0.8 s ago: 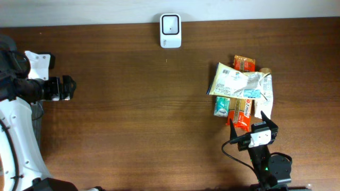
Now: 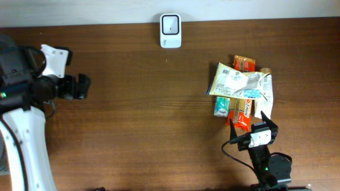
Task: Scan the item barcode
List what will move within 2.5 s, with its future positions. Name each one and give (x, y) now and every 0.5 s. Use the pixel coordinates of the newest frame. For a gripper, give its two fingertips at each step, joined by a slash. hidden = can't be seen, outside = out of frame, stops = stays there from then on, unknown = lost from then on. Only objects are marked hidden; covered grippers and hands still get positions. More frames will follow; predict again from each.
robot's left gripper: (60, 76)/(89, 81) (83, 84)/(118, 96) (88, 117)/(118, 122) stops

